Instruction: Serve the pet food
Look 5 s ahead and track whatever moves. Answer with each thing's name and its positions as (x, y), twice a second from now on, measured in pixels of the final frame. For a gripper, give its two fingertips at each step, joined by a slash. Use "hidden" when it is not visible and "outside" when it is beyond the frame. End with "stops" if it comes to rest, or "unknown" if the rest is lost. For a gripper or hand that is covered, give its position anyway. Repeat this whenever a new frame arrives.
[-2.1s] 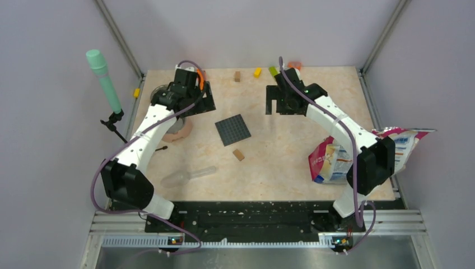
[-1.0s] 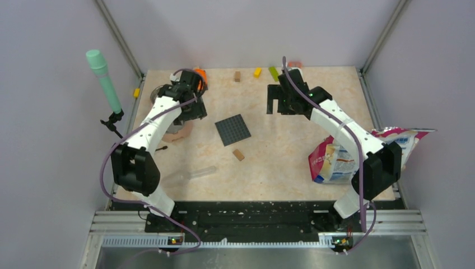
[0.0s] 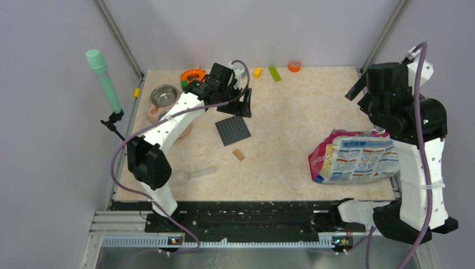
colourful pet food bag: (358, 156) (358, 156) (358, 156) (339, 145) (299, 122) (278, 111) stops
robot's left gripper: (235, 113)/(251, 116) (235, 114)/(251, 117) (234, 114)/(250, 118) (230, 113)/(247, 116) (219, 104)/(236, 102) (222, 101)/(238, 98) (222, 102)/(238, 98) (216, 108)/(233, 105) (194, 152)/(212, 146) (198, 175)/(211, 164) (200, 177)/(207, 162)
robot's right gripper: (359, 92)/(386, 110) (357, 117)/(381, 137) (361, 130)/(371, 139) (349, 124)/(349, 124) (288, 95)/(289, 95) (278, 92)/(278, 91) (269, 78)/(289, 70) (279, 75)/(300, 69) (275, 78)/(296, 71) (271, 83)/(290, 76) (270, 92)/(289, 85)

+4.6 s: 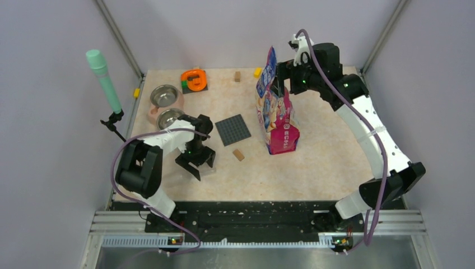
clear plastic scoop: (186, 177) (186, 177) (197, 160) (213, 125) (235, 76) (234, 54) (237, 50) (242, 47) (246, 50) (238, 92) (227, 129)
robot's left gripper: (199, 179)/(210, 167) (201, 176)/(207, 163) (208, 174)/(210, 171) (230, 149)/(233, 146) (244, 104)/(247, 103) (246, 84)/(246, 84) (248, 84)/(248, 84) (251, 84)/(250, 84) (223, 89)/(228, 85) (176, 97)/(186, 87) (172, 97)/(182, 86)
robot's right gripper: (270, 88)/(290, 81) (270, 92)/(289, 85) (271, 92)/(290, 85) (272, 87)/(293, 80) (261, 64)/(276, 58) (248, 75)/(255, 74) (245, 71)/(247, 67) (236, 72)/(236, 72) (246, 65)/(250, 65) (233, 121)/(238, 120) (225, 142)/(230, 141)

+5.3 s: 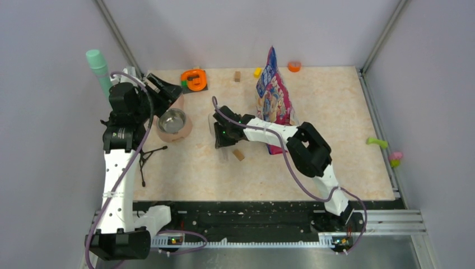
clear plastic scoop: (219, 135) (214, 138) (212, 140) (212, 140) (212, 140) (212, 140) (216, 135) (223, 124) stops
dark grey studded baseplate: (233, 130) (233, 130) (233, 130) (233, 130) (233, 130) (233, 130) (233, 130) (246, 127) stops
robot's left gripper: (173, 99)/(183, 87) (174, 101)/(184, 90) (177, 104)/(187, 93) (179, 108)/(189, 97) (203, 136)/(218, 128) (208, 153)/(222, 146) (216, 144)/(221, 142) (224, 132)/(229, 132) (222, 132)/(227, 132) (214, 125)/(228, 126) (227, 93)/(239, 91)
robot's right gripper: (217, 147)/(222, 146) (211, 148)/(216, 147) (206, 151)/(219, 148) (211, 130)/(225, 125) (250, 83)/(270, 80) (263, 72)/(285, 69) (277, 67)/(300, 67) (287, 65)/(309, 66) (291, 70)/(313, 72) (283, 80)/(303, 80) (287, 79)/(301, 80)

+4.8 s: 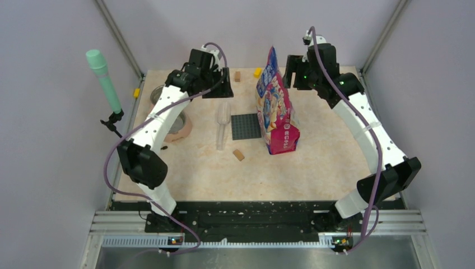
robot's left gripper: (220, 96)/(233, 96) (243, 82)/(254, 78) (259, 77)/(267, 71) (268, 76)/(275, 70) (276, 74)/(277, 73) (277, 74)/(277, 74) (276, 77)/(276, 77) (274, 77)/(274, 77) (265, 74)/(265, 74) (267, 80)/(274, 73) (274, 81)/(280, 76)
robot's right gripper: (285, 80)/(303, 80) (286, 80)/(295, 80) (285, 81)/(285, 81) (280, 82)/(281, 82) (280, 82)/(280, 82) (282, 83)/(288, 83) (281, 82)/(292, 82) (287, 81)/(292, 81) (285, 84)/(293, 84) (283, 86)/(284, 86) (281, 86)/(282, 86)

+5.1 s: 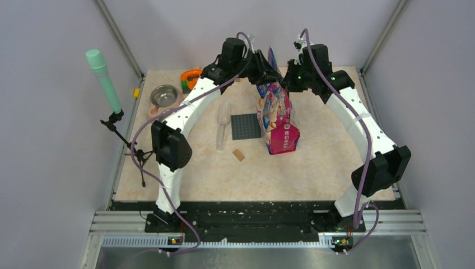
colourful pet food bag: (277, 111) (278, 109) (285, 110) (301, 115) (303, 115) (291, 117) (292, 116) (292, 114) (292, 114) (291, 116) (287, 121)
robot's left gripper: (277, 79)/(281, 77) (268, 83)/(268, 83) (252, 84)/(252, 84) (286, 88)/(286, 88) (265, 93)/(265, 93) (254, 100)/(254, 100) (255, 99)/(255, 99) (255, 98)/(255, 98) (256, 98)/(256, 98) (255, 98)/(255, 98) (248, 111)/(248, 111)
robot's right gripper: (281, 86)/(282, 86) (293, 83)/(293, 83) (300, 85)/(301, 85) (321, 81)/(321, 81) (305, 88)/(306, 88) (285, 82)/(301, 82) (283, 87)/(303, 82) (290, 72)/(311, 68) (286, 79)/(309, 76) (301, 87)/(303, 87) (288, 104)/(288, 104)

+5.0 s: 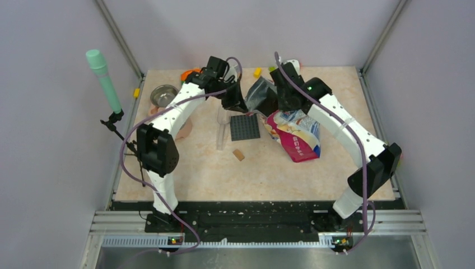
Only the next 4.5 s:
colourful pet food bag: (287, 121) (305, 123) (316, 119) (318, 115) (303, 115) (298, 114) (296, 114) (291, 118) (284, 127) (279, 129)
robot's left gripper: (248, 112)/(248, 112) (287, 120)/(287, 120) (303, 114)/(303, 114) (299, 104)/(299, 104) (263, 103)/(263, 103) (258, 105)/(258, 105) (255, 109)/(255, 109) (238, 107)/(246, 107) (219, 114)/(225, 114) (209, 114)/(216, 113)
robot's right gripper: (287, 105)/(288, 105) (323, 105)/(324, 105) (346, 88)/(346, 88) (339, 78)/(339, 78) (295, 88)/(301, 88) (285, 79)/(304, 77) (287, 87)/(298, 85) (282, 98)/(282, 98) (268, 110)/(268, 110) (255, 120)/(255, 120)

